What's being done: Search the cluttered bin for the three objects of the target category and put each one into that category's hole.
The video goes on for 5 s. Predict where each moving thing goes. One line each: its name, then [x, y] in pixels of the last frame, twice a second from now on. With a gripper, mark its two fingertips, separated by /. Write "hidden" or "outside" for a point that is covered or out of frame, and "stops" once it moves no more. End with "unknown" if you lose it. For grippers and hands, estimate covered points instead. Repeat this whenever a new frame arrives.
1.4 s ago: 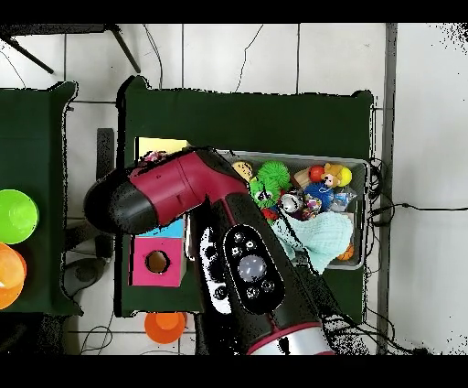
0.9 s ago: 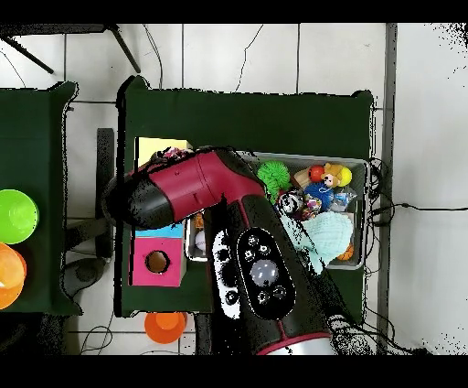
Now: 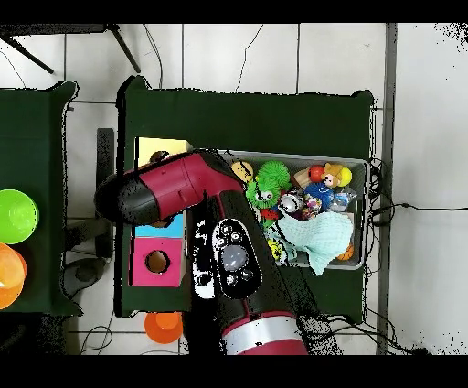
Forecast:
gripper: [170, 168]/[170, 168] [165, 167]/[165, 167] [174, 166]/[174, 166] [178, 166]/[178, 166] [177, 166]/[177, 166] [175, 164]/[175, 164] [167, 163]/[167, 163] [163, 166]/[163, 166] [159, 164]/[169, 159] [159, 164]/[169, 159] [163, 162]/[163, 162]

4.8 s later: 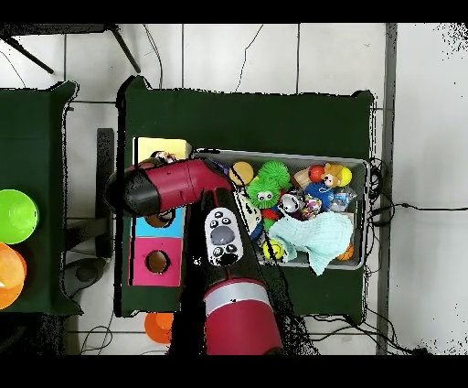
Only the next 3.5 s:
gripper: [160, 163]/[167, 160] [161, 163]/[161, 163] [161, 163]/[161, 163] [162, 167]/[162, 167] [158, 167]/[158, 167] [158, 167]/[158, 167] [150, 169]/[165, 164] [151, 169]/[165, 164]

